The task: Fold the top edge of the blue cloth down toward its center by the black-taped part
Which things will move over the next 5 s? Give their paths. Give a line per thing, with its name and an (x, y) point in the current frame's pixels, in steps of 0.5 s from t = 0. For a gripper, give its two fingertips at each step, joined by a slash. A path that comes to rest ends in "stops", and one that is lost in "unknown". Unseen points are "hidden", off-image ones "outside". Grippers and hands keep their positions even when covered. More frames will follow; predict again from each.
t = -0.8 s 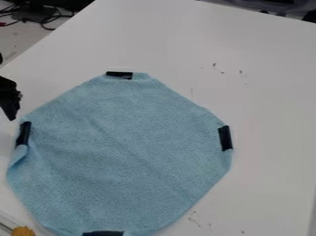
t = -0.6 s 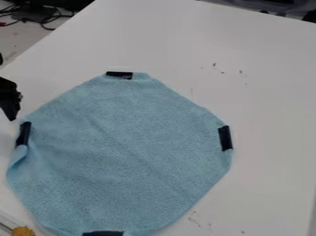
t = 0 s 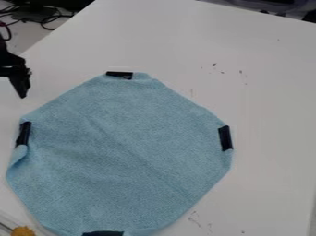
blue cloth with black tape: (117, 153) (117, 153) (117, 153) (117, 153) (116, 154) (115, 154) (115, 150) (118, 138) (119, 131) (119, 129) (118, 140)
black robot gripper: (0, 95)/(23, 98) (38, 75)/(67, 80) (75, 57)/(101, 66) (93, 61)/(117, 70) (98, 69)/(121, 78) (102, 76)/(124, 84) (107, 77)/(119, 82) (115, 72)/(121, 74) (114, 65)/(120, 67) (110, 63)/(117, 65) (99, 95)/(105, 96)

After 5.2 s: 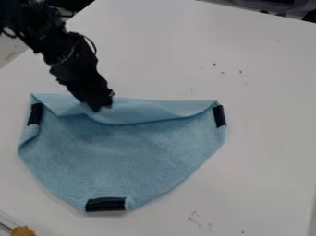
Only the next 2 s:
blue cloth with black tape: (118, 144) (115, 149) (106, 155) stops
black robot gripper: (94, 109)/(100, 111) (91, 136)/(99, 138) (77, 142)/(102, 147) (62, 140)/(96, 149) (63, 130)/(96, 142)

